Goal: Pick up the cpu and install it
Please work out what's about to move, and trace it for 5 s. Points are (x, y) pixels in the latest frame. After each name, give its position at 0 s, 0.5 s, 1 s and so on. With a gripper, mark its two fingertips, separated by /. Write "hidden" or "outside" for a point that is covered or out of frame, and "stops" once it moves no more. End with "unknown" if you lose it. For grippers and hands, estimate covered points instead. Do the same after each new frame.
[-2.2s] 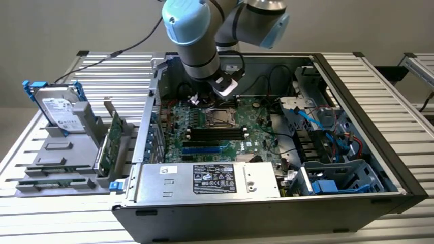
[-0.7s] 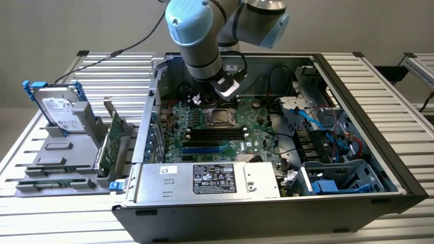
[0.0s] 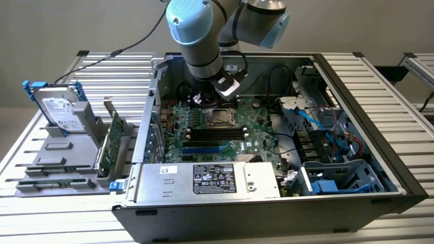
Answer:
gripper: (219, 104)/(219, 104) (219, 104)/(219, 104) (218, 104)/(219, 104) (217, 104)/(218, 104) (217, 103)/(218, 103) (217, 103)/(217, 103) (217, 101)/(217, 101) (213, 101)/(213, 100) (207, 100)/(207, 100) (206, 97)/(206, 97) (205, 96)/(205, 96)

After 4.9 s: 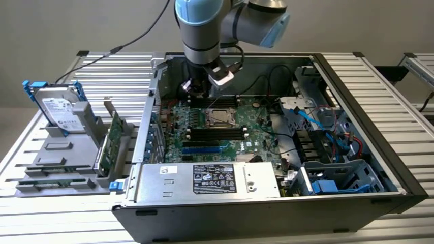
gripper: (205, 96)/(205, 96) (205, 98)/(205, 98) (206, 99)/(206, 99) (208, 99)/(208, 99) (209, 99)/(209, 99) (210, 99)/(210, 99) (211, 100)/(211, 100) (212, 101)/(212, 101) stops

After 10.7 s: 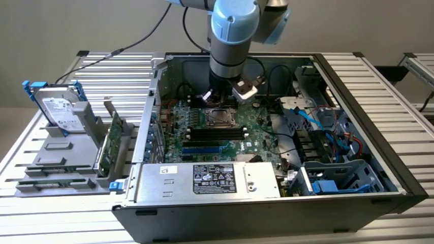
gripper: (220, 105)/(220, 105) (219, 104)/(219, 104) (219, 103)/(219, 103) (219, 101)/(219, 101) (218, 99)/(219, 99) (216, 97)/(216, 97) stops

